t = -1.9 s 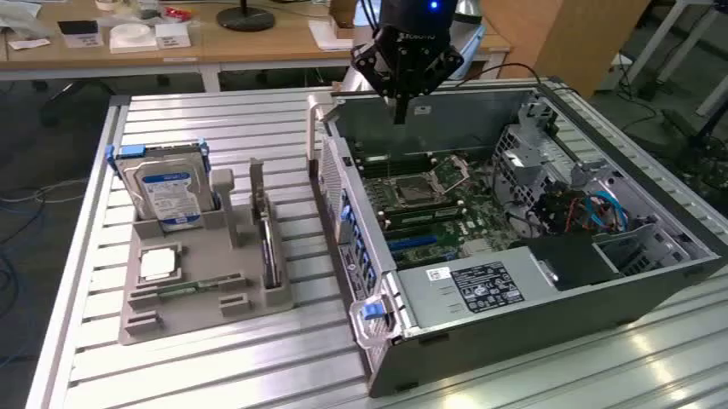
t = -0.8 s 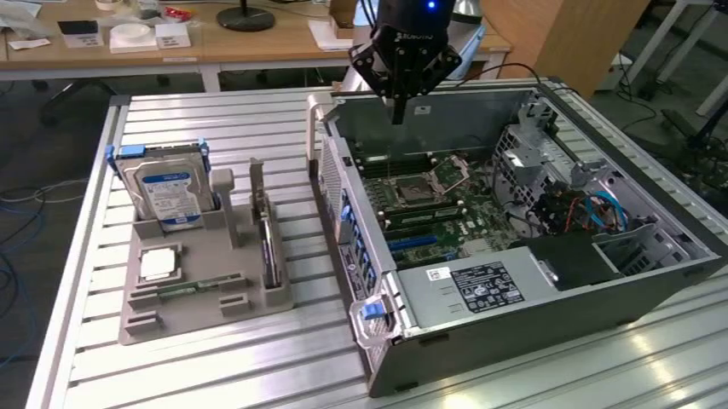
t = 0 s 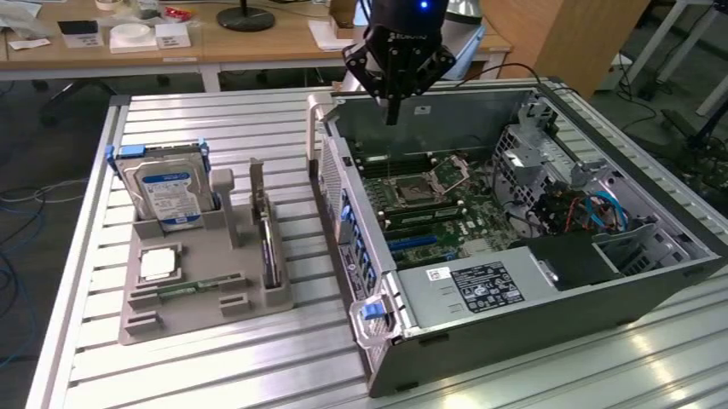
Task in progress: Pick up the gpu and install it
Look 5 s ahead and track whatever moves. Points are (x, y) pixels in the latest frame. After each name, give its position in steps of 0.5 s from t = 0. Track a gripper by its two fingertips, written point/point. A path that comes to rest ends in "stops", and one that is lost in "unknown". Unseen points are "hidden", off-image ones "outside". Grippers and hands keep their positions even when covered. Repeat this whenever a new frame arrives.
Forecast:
black robot gripper: (388, 125)/(394, 124) (384, 125)/(390, 124) (381, 125)/(387, 125) (378, 126)/(384, 125) (375, 126)/(381, 125) (372, 126)/(378, 126) (369, 126)/(374, 126) (365, 127)/(371, 126) (362, 127)/(368, 126) (358, 127)/(364, 127) (354, 128)/(359, 127)

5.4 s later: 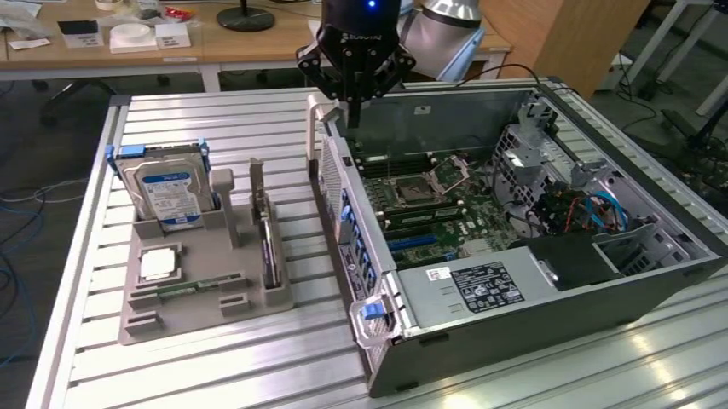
black robot gripper: (350, 128)/(356, 127) (347, 129)/(352, 128) (343, 129)/(349, 128) (339, 130)/(345, 128) (334, 130)/(340, 129) (329, 130)/(335, 130) (325, 130)/(330, 130) (321, 131)/(326, 130) (316, 131)/(321, 131) (311, 131)/(317, 131) (306, 132)/(312, 132)

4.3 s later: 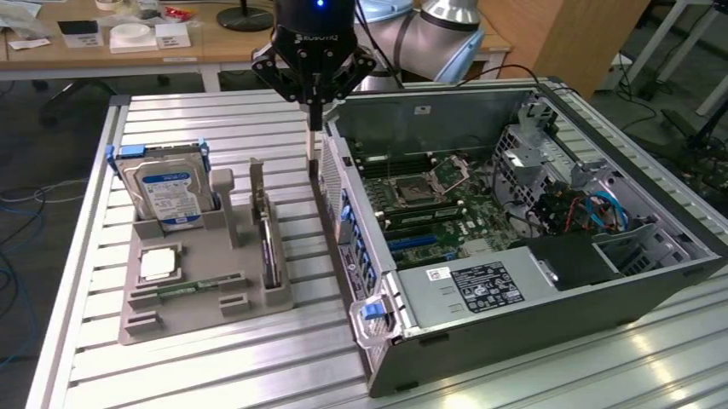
black robot gripper: (313, 131)/(318, 131) (308, 131)/(314, 131) (302, 132)/(308, 132) (295, 132)/(302, 132) (288, 133)/(295, 133) (283, 134)/(290, 133) (277, 134)/(284, 133) (271, 134)/(278, 134) (263, 135)/(270, 135) (255, 136)/(262, 135) (247, 137)/(254, 136)

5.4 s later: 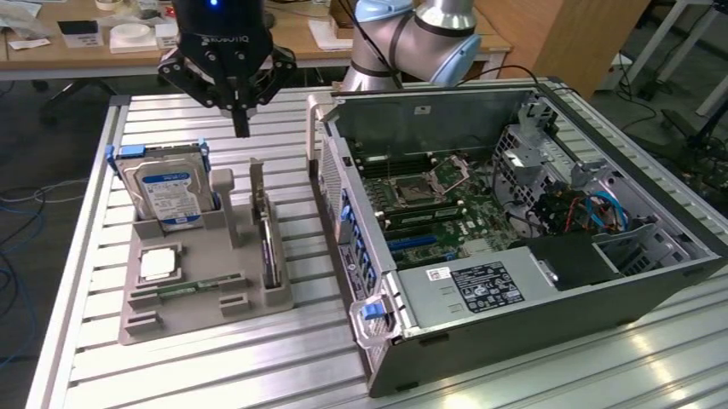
black robot gripper: (239, 137)/(246, 137) (238, 137)/(245, 137) (238, 137)/(245, 137) (235, 137)/(247, 137) (229, 137)/(253, 136) (222, 137)/(260, 134) (216, 137)/(266, 133) (210, 137)/(271, 132) (211, 141)/(271, 134) (212, 145)/(272, 137) (213, 151)/(272, 143)

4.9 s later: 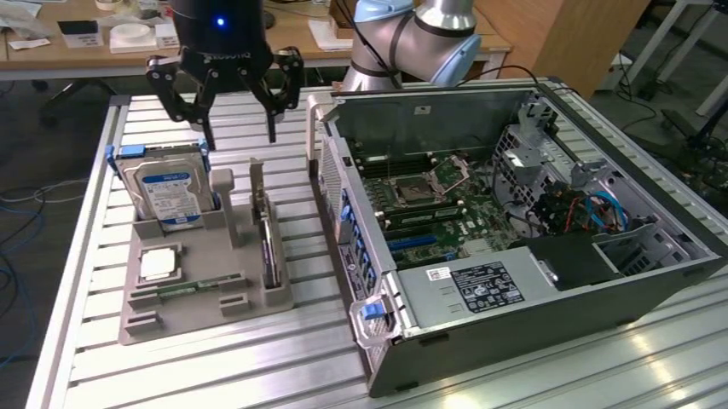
black robot gripper: (213, 150)/(272, 142) (214, 156)/(273, 148) (215, 163)/(274, 154) (216, 170)/(274, 161) (218, 177)/(274, 168) (219, 184)/(275, 175) (220, 191)/(276, 181) (221, 196)/(277, 187) (223, 200)/(279, 191) (226, 202)/(282, 194) (227, 205)/(282, 197)

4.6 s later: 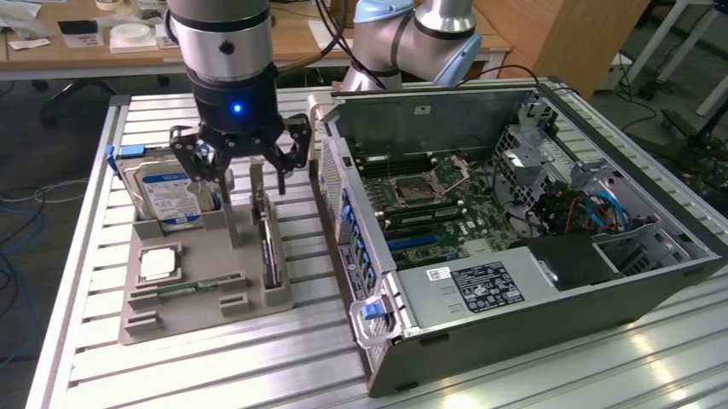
black robot gripper: (226, 202)/(282, 194) (227, 205)/(282, 197) (228, 208)/(282, 200) (229, 211)/(283, 203) (229, 214)/(283, 207) (230, 217)/(283, 211) (231, 221)/(284, 214) (231, 224)/(284, 218) (232, 228)/(284, 222) (233, 232)/(285, 226) (234, 236)/(285, 230)

